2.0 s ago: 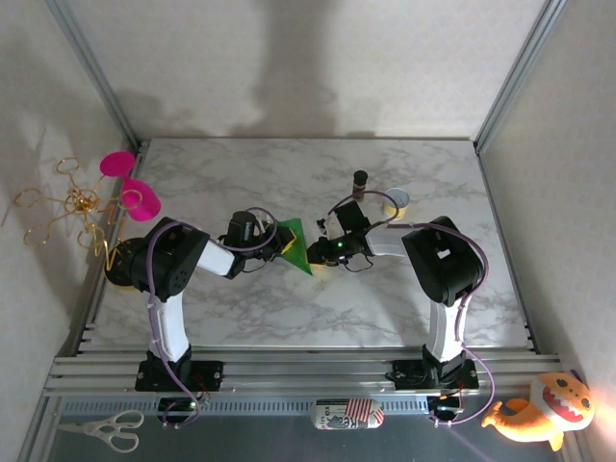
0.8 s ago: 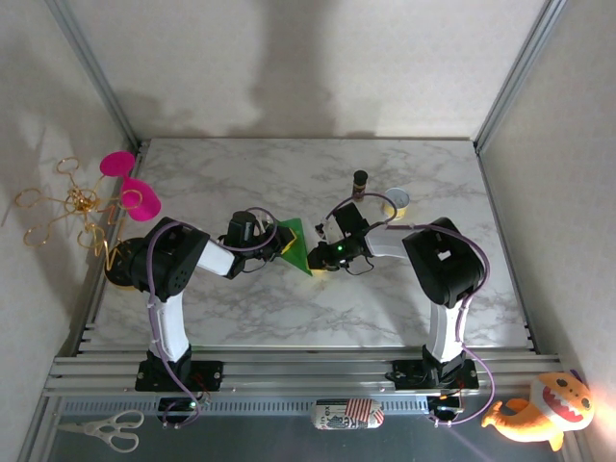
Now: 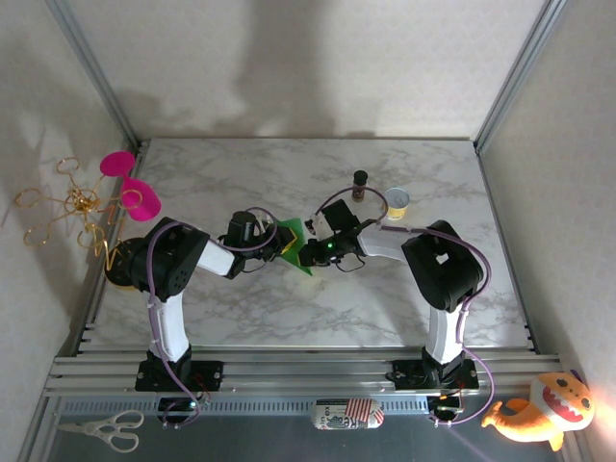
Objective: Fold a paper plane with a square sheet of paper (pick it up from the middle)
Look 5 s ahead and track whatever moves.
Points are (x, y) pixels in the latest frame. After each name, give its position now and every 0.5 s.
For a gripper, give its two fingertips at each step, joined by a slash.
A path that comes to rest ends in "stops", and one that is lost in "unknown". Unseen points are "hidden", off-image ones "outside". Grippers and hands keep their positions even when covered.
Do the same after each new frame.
robot's right gripper: (299, 263)/(302, 263) (302, 265)/(305, 266) (302, 267)/(305, 267) (306, 270)/(309, 270) (310, 274)/(312, 274) (310, 274)/(313, 274) (311, 274)/(314, 274) (306, 256)/(308, 256) (307, 261)/(309, 261) stops

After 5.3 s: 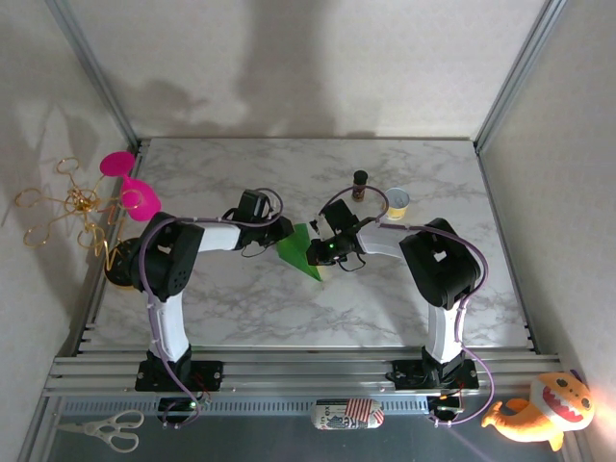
robot's left gripper: (288, 232)/(291, 230) (264, 216)/(268, 214) (293, 226)/(296, 225) (293, 237)/(294, 236) (293, 236)/(294, 236) (293, 236)/(294, 236) (292, 236)/(293, 236) (292, 236)/(294, 236) (293, 238)/(295, 237) (293, 238)/(295, 237) (299, 239)/(303, 237)
robot's right gripper: (310, 263)/(311, 262) (310, 262)/(312, 262) (310, 260)/(312, 260) (309, 258)/(311, 257) (301, 250)/(303, 250) (305, 262)/(306, 262) (310, 268)/(311, 268) (315, 273)/(316, 273) (318, 276)/(320, 276) (313, 268)/(315, 268) (315, 270)/(316, 270)

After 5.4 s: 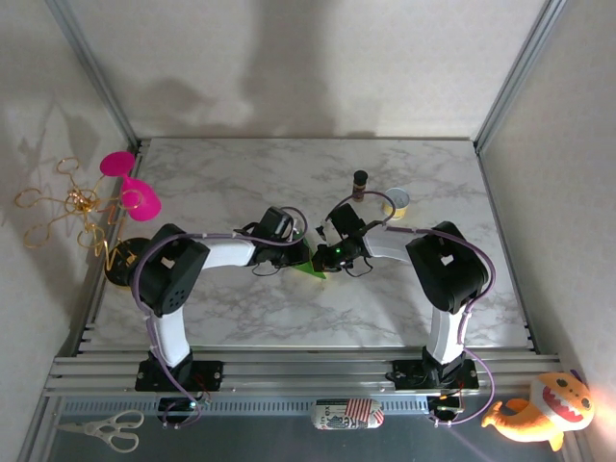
robot's left gripper: (306, 258)/(308, 258) (295, 249)/(298, 249) (262, 224)/(265, 223) (263, 224)/(272, 218) (292, 240)/(297, 235) (298, 246)/(301, 242) (297, 248)/(301, 244) (298, 247)/(303, 243) (288, 242)/(295, 234) (289, 248)/(296, 241) (295, 244)/(300, 238)
robot's right gripper: (315, 270)/(316, 270) (316, 271)/(317, 271) (315, 268)/(316, 268) (309, 258)/(315, 258) (312, 263)/(316, 264) (315, 274)/(318, 274) (316, 275)/(320, 276) (321, 273)/(324, 274) (314, 255)/(319, 255) (316, 263)/(319, 264) (317, 264)/(319, 264)

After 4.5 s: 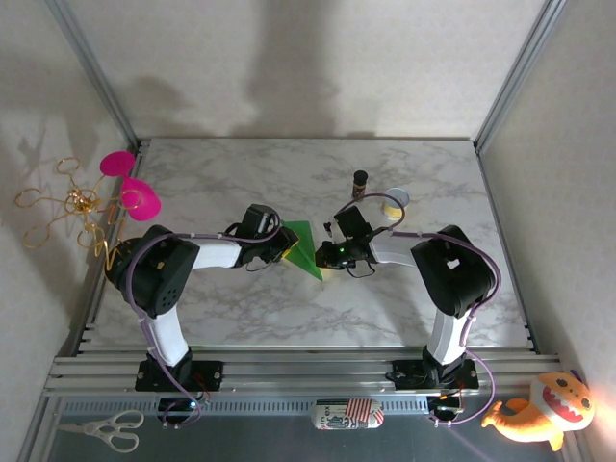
green folded paper: (299, 247) (299, 246) (299, 245) (285, 235) (260, 222) (258, 223) (272, 232) (275, 233) (276, 232) (309, 241) (326, 246)
robot's left gripper: (289, 248)/(296, 241) (295, 244)/(300, 238) (301, 238)/(304, 236) (292, 231)/(292, 231) (267, 204)/(268, 204) (269, 225)/(269, 225) (288, 230)/(299, 232) (296, 231)/(305, 230) (266, 239)/(269, 238) (290, 242)/(291, 242) (316, 254)/(317, 254)
robot's right gripper: (316, 263)/(319, 264) (317, 264)/(319, 264) (316, 263)/(319, 263) (328, 228)/(341, 230) (352, 210)/(370, 216) (364, 214)/(381, 221) (367, 213)/(384, 222) (363, 217)/(380, 226) (359, 221)/(374, 230) (356, 222)/(372, 231) (343, 237)/(352, 248)

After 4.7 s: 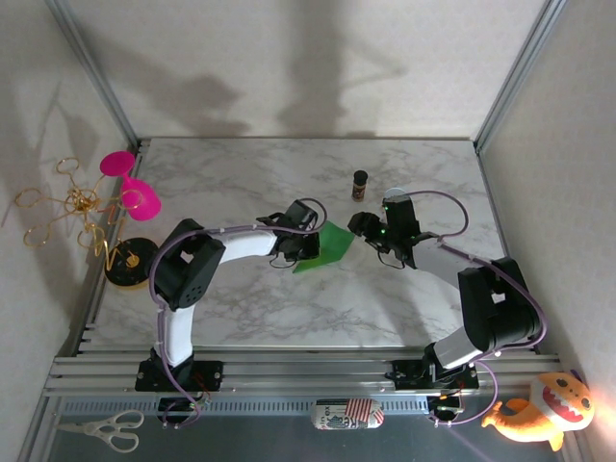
robot's left gripper: (314, 252)/(315, 252) (316, 254)/(317, 254) (316, 254)/(317, 254) (315, 253)/(318, 253) (306, 240)/(315, 239) (306, 249)/(322, 259) (310, 249)/(322, 263) (315, 255)/(320, 262) (315, 259)/(319, 264) (316, 264)/(316, 264) (317, 264)/(317, 264)
robot's right gripper: (352, 225)/(365, 234) (340, 247)/(349, 259) (330, 251)/(337, 262) (330, 253)/(334, 258) (333, 254)/(333, 254) (333, 246)/(334, 247) (335, 244)/(336, 244) (337, 245)/(337, 245) (337, 246)/(337, 246) (334, 242)/(341, 251) (338, 239)/(348, 251)

